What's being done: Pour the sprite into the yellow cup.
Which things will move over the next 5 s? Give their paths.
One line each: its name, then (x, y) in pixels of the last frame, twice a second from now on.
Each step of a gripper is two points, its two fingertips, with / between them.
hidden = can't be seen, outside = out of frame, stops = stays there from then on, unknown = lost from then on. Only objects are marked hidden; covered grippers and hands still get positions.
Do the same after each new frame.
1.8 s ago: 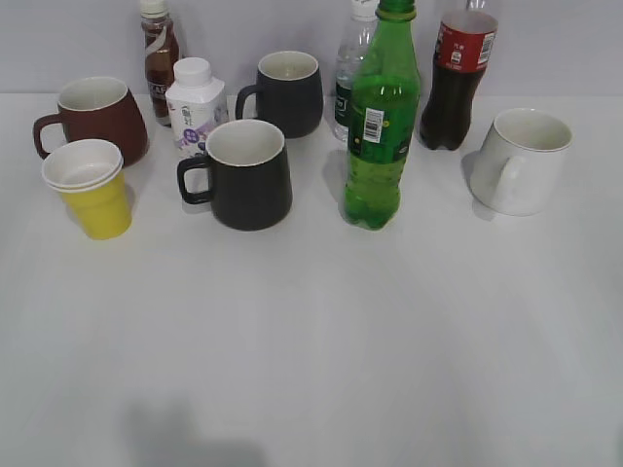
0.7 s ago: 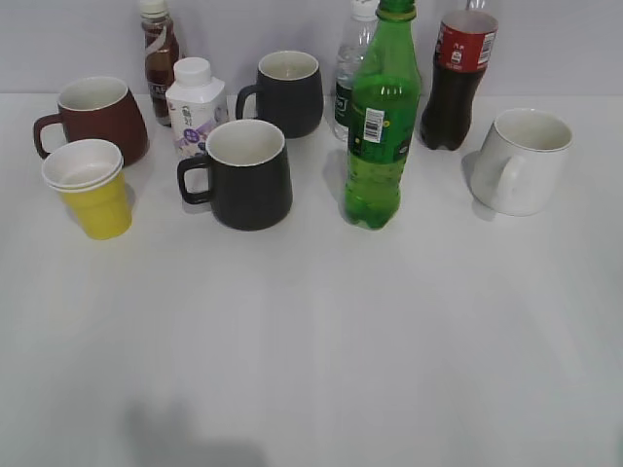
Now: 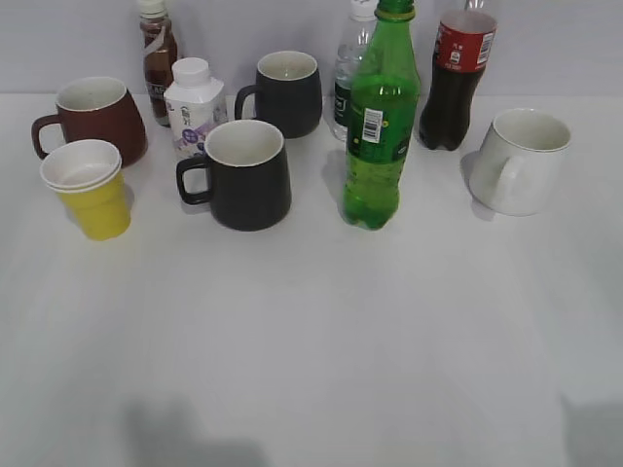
yellow paper cup: (91, 188) (91, 188) (91, 188) (91, 188) (95, 185) (99, 181) (104, 178) (103, 185) (112, 207) (152, 233) (182, 253)
green Sprite bottle: (382, 117) (382, 117) (382, 117) (382, 117) (382, 117) (382, 117) (382, 117) (378, 112) (372, 105) (369, 103) (362, 105)
robot's left gripper: outside outside outside outside/(28, 223) (9, 201)/(74, 209) (67, 187)/(125, 198) (99, 178)/(149, 188) (104, 180)/(139, 186) (120, 199)/(153, 211) (177, 230)/(203, 252) (202, 244)/(222, 274)
robot's right gripper: outside outside (583, 172)/outside (527, 155)/(590, 139) (492, 128)/(551, 114) (485, 118)/(543, 109) (427, 125)/(483, 110) (382, 134)/(434, 117) (350, 131)/(398, 112) (333, 118)/(375, 102) (331, 121)/(361, 106)

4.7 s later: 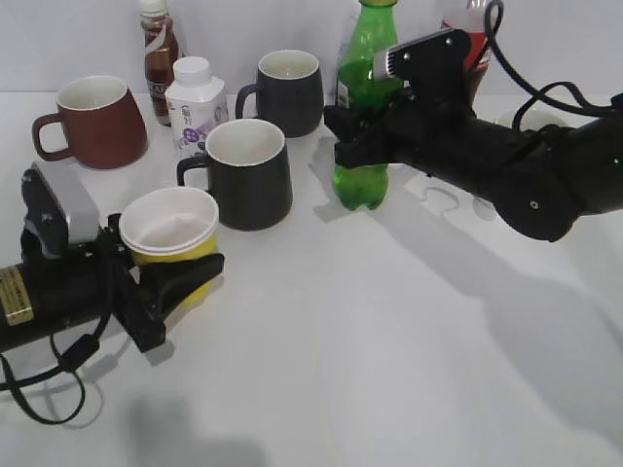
yellow paper cup: (171, 245) (190, 258) (227, 251) (237, 251) (251, 246) (271, 254) (267, 253) (267, 256) (270, 262) stops
green Sprite bottle: (368, 102) (358, 107) (358, 109) (360, 125) (362, 128) (362, 132) (362, 132) (362, 131) (361, 126) stops
robot's left gripper: (193, 234)/(215, 261) (219, 248)/(237, 279) (260, 243)/(278, 277) (263, 242)/(281, 274) (271, 240)/(289, 272) (288, 247)/(304, 282) (280, 247)/(295, 283) (280, 249)/(295, 285) (284, 256)/(298, 294) stops
robot's right gripper: (332, 118)/(364, 105) (323, 126)/(351, 102) (336, 134)/(352, 94) (338, 147)/(341, 103) (341, 148)/(338, 103) (343, 147)/(337, 104) (347, 145)/(338, 103) (350, 142)/(340, 101) (352, 134)/(342, 93) stops

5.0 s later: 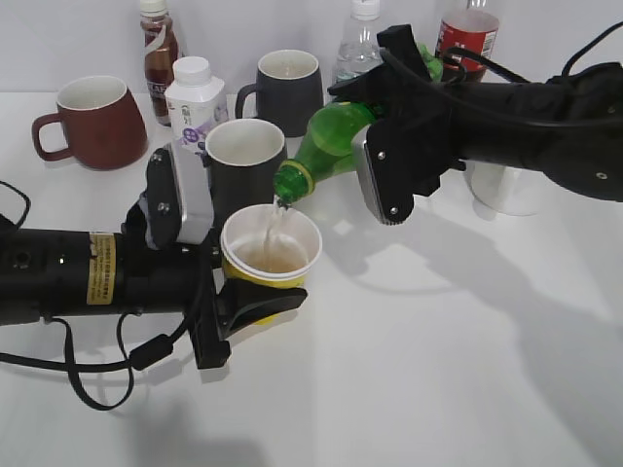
yellow paper cup: (271, 263) (271, 263) (271, 263) (271, 263) (264, 243) (233, 208) (184, 182) (138, 174) (102, 170) (110, 183) (112, 187)
green Sprite bottle: (360, 124) (360, 123) (360, 123) (360, 122) (361, 110) (364, 90) (367, 81) (371, 86) (375, 90) (375, 90) (367, 99)
robot's left gripper: (285, 257)/(298, 295) (285, 257)/(298, 295) (285, 257)/(298, 295) (285, 257)/(298, 296) (281, 247)/(297, 283) (264, 204)/(285, 235) (171, 151)/(198, 173) (108, 148)/(140, 160) (115, 173)/(146, 182) (114, 182)/(157, 198) (93, 193)/(141, 208)
robot's right gripper: (351, 130)/(340, 90) (351, 129)/(340, 88) (351, 129)/(340, 88) (352, 128)/(340, 88) (349, 125)/(347, 80) (334, 116)/(353, 75) (340, 97)/(369, 70) (345, 100)/(377, 81) (342, 105)/(374, 86) (342, 104)/(374, 86) (332, 114)/(363, 97)

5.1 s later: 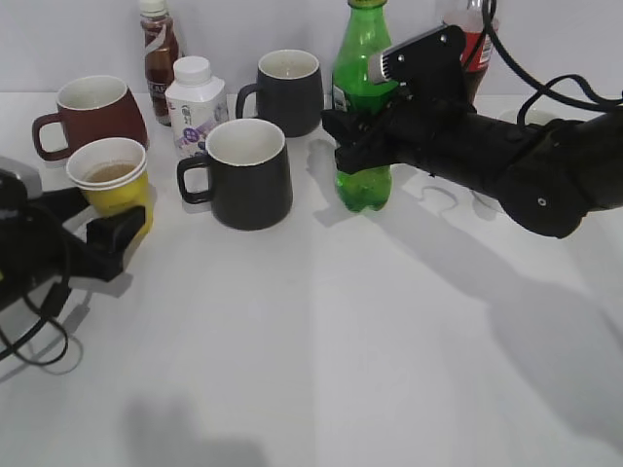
robot's left gripper: (91, 198)/(138, 213) (78, 220)/(128, 237) (46, 220)/(95, 225) outside/(30, 240) outside outside stops
robot's right gripper: (331, 118)/(362, 102) (330, 131)/(378, 112) (347, 161)/(395, 145) (400, 212)/(448, 202) (489, 278)/(547, 252) outside outside outside outside outside outside

